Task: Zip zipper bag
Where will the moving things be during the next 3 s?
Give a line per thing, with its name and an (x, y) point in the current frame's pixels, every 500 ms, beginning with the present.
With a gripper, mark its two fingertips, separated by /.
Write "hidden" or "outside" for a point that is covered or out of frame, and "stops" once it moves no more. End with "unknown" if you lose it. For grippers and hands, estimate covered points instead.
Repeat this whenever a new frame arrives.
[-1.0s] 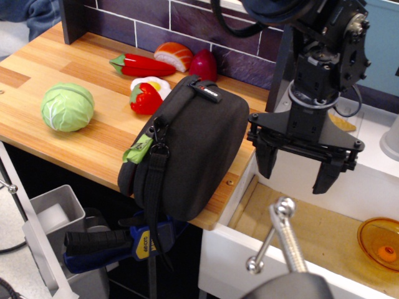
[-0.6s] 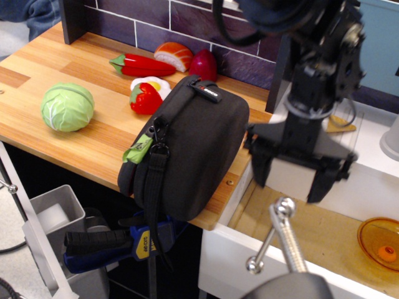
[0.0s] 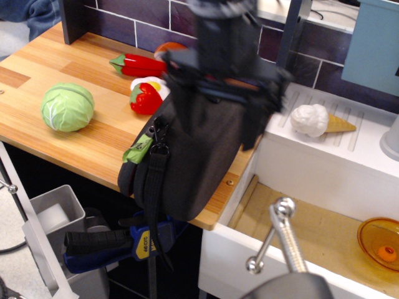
black robot gripper: (186, 133)/(247, 149) (128, 110)/(176, 129) (98, 140)/(141, 164) (110, 159)/(148, 183) (120, 170)/(135, 181) (116, 187)/(127, 195) (102, 237)/(113, 244)

